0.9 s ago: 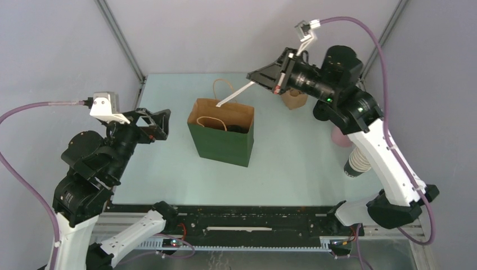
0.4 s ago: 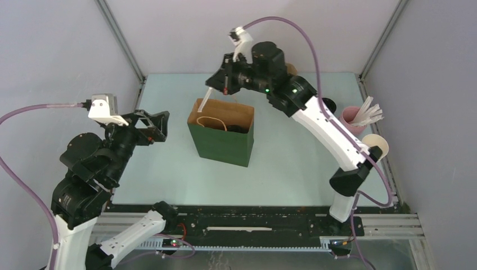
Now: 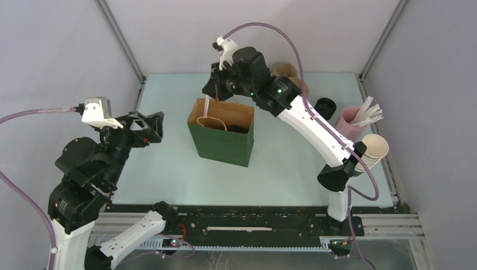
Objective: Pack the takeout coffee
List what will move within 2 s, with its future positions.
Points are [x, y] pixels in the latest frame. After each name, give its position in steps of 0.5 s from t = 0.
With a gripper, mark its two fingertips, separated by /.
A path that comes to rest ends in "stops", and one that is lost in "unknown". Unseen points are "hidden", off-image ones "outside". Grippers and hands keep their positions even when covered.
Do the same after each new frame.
robot's left gripper: [135, 113]/[162, 111] [132, 114]/[159, 111] [132, 114]/[159, 110] [147, 103]/[173, 99] [131, 109]/[153, 106]
robot's right gripper: [204, 90]/[204, 90] [198, 95]/[203, 92] [211, 91]/[221, 87] [298, 93]/[315, 91] [327, 128]/[349, 124]

